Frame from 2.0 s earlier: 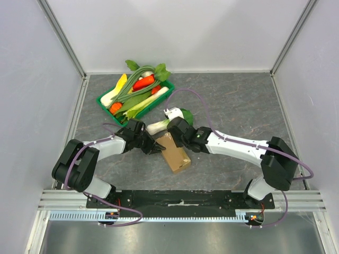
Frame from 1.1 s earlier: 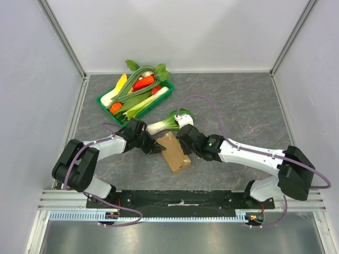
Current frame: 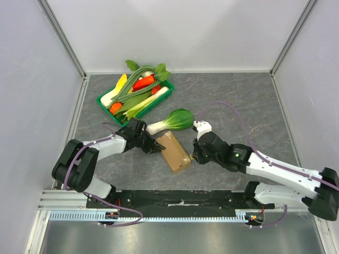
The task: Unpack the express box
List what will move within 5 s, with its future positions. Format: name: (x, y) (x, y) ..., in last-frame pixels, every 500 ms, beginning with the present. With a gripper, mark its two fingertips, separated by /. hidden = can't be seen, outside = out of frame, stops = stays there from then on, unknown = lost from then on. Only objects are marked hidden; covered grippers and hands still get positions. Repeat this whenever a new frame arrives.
brown cardboard box: (174, 152) (172, 147) (172, 148) (173, 152) (174, 153) (174, 153) (179, 154) (185, 150) (183, 145) stops
yellow utility knife: (197, 156) (202, 155) hidden (191, 156) (200, 141) hidden (198, 139) (206, 150) (197, 155) (190, 146) (185, 143)
robot's left gripper: (163, 149)/(163, 149) (158, 147)/(163, 141) (152, 146)/(159, 140) (167, 144)/(173, 142) (148, 138)/(154, 135) (151, 169)/(153, 169) (158, 166)/(161, 165) (166, 141)/(169, 139) (173, 127)/(178, 125) (168, 134)/(174, 131) (165, 143)/(172, 141)
robot's right gripper: (192, 156)/(194, 155) (198, 155)/(200, 154) (188, 143)/(190, 142) (184, 162)/(186, 161) (197, 134)/(200, 133) (189, 128)/(191, 127) (194, 139)/(196, 138) (205, 154)/(207, 153) (195, 156)/(196, 155) (184, 144)/(186, 143) (178, 140)/(180, 139)

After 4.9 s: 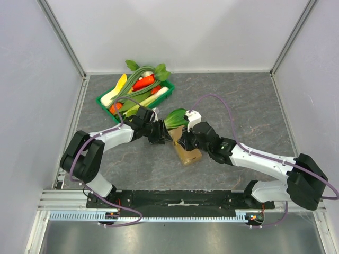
yellow utility knife: (185, 143) (183, 141) (183, 142) (184, 146) (187, 152) (190, 158) (194, 162) (197, 160) hidden hidden hidden
robot's left gripper: (166, 143)/(172, 140) (165, 143)/(171, 141) (165, 143)/(171, 141) (165, 143)/(171, 141) (166, 144)/(172, 142) (165, 143)/(171, 141) (165, 143)/(171, 141) (165, 141)/(172, 138) (162, 133)/(170, 130) (158, 143)/(165, 141) (169, 131)/(175, 130)
robot's right gripper: (179, 141)/(180, 140) (178, 138)/(179, 137) (177, 139)/(179, 139) (179, 144)/(180, 143) (180, 150)/(182, 149) (184, 158)/(185, 157) (188, 163)/(189, 162) (191, 155)/(193, 154) (200, 142)/(202, 142) (193, 147)/(195, 146) (185, 156)/(187, 156)

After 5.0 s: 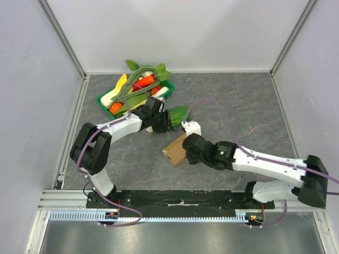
brown cardboard box: (180, 149) (185, 148) (187, 149) (191, 152) (187, 152) (186, 152) (181, 152) (181, 150) (187, 152) stops
yellow utility knife: hidden (194, 126) (195, 128) (203, 137) (206, 143) (204, 141) (200, 140) (194, 136) (206, 139) (206, 144) (203, 145)
robot's left gripper: (166, 131)/(173, 130) (168, 152)/(175, 153) (174, 169)/(180, 170) (167, 154)/(175, 153) (170, 143)/(178, 141) (177, 149)/(178, 148) (172, 149)/(172, 148) (164, 154)/(165, 154) (164, 155)/(166, 154) (172, 149)/(178, 148) (176, 151)/(177, 151)
robot's right gripper: (187, 155)/(189, 154) (191, 122)/(193, 122) (187, 122)/(189, 122) (199, 139)/(200, 138) (201, 143)/(203, 142) (199, 141)/(201, 140) (194, 141)/(196, 140) (186, 136)/(188, 136) (202, 136)/(204, 136) (201, 145)/(203, 145) (197, 146)/(199, 145)

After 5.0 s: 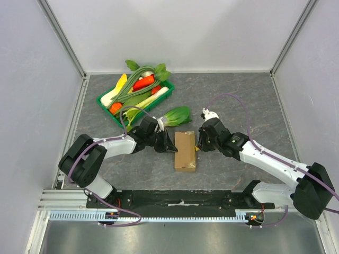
brown cardboard box: (185, 151) (179, 149) (174, 149) (172, 149) (168, 150) (168, 149) (168, 142) (168, 141) (169, 142) (170, 148) (170, 149)
yellow utility knife: (203, 146) (197, 141) (190, 137) (183, 128) (179, 129) (181, 160) (189, 153) (193, 151) (195, 149) (196, 143) (197, 140)
robot's left gripper: (176, 151)/(177, 151) (167, 155)/(168, 155) (160, 149)/(164, 148) (152, 130)/(160, 128) (148, 125)/(158, 123) (164, 121)/(172, 120) (166, 127)/(174, 127) (155, 120)/(165, 123) (150, 124)/(160, 123) (152, 139)/(160, 137) (144, 139)/(154, 137)
robot's right gripper: (197, 145)/(199, 145) (189, 139)/(191, 138) (188, 138)/(190, 137) (172, 130)/(174, 129) (174, 123)/(176, 122) (177, 163)/(178, 162) (185, 153)/(187, 151) (189, 149)/(191, 148) (191, 148)/(193, 147) (189, 140)/(191, 139) (200, 142)/(202, 142)

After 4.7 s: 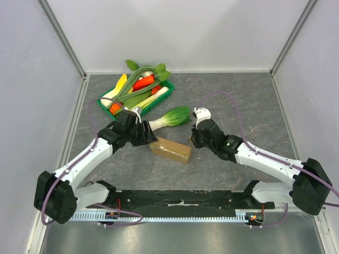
yellow utility knife: (196, 140) (197, 140) (198, 140) (199, 140) (205, 135) (205, 134) (204, 134) (203, 134) stops
robot's left gripper: (148, 142)/(157, 140) (146, 141)/(156, 138) (151, 144)/(158, 142) (147, 137)/(159, 136) (163, 130)/(173, 140) (169, 137)/(176, 150) (171, 141)/(176, 151) (173, 142)/(178, 150) stops
robot's right gripper: (192, 137)/(194, 137) (198, 150)/(200, 149) (193, 145)/(195, 144) (195, 139)/(197, 138) (199, 132)/(201, 132) (201, 130)/(203, 130) (199, 134)/(201, 133) (196, 130)/(198, 130) stops

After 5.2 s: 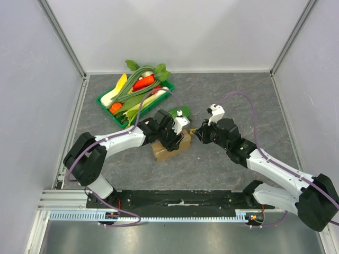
yellow utility knife: (201, 133) (202, 139) (204, 148) (204, 139) (193, 137) (191, 142) (192, 141) (189, 125) (187, 116) stops
robot's left gripper: (172, 141)/(178, 148) (172, 141)/(178, 148) (171, 138)/(177, 145) (167, 128)/(178, 140) (169, 108)/(179, 123) (178, 131)/(178, 144) (181, 140)/(181, 140) (178, 126)/(178, 126) (176, 120)/(176, 120) stops
robot's right gripper: (194, 133)/(196, 132) (197, 139)/(198, 139) (203, 150)/(204, 149) (201, 140)/(203, 140) (189, 137)/(190, 136) (189, 145)/(189, 143) (189, 144)/(189, 142) (192, 134)/(196, 115) (186, 122)/(186, 110) (189, 123)/(187, 112) (185, 118)/(184, 112)

